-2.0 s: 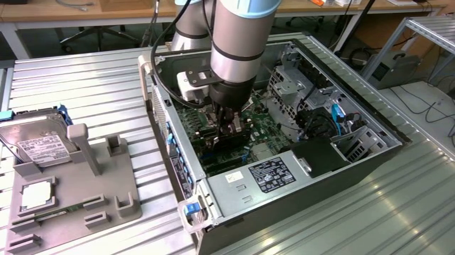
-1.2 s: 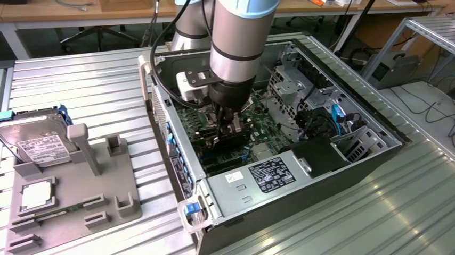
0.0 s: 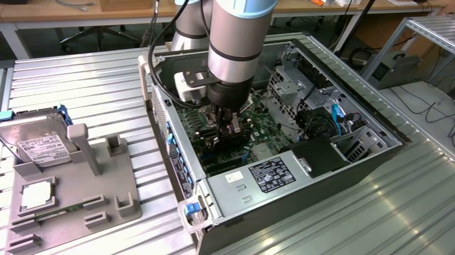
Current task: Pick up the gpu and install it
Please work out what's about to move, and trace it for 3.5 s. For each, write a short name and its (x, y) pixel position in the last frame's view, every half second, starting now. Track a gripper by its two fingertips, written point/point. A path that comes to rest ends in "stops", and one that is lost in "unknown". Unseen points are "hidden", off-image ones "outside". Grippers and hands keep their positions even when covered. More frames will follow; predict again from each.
gripper: (223, 137)/(222, 134) (223, 134)/(222, 132) (224, 131)/(222, 128) (226, 124)/(224, 121) (227, 116)/(226, 114) (228, 112)/(227, 109) stops

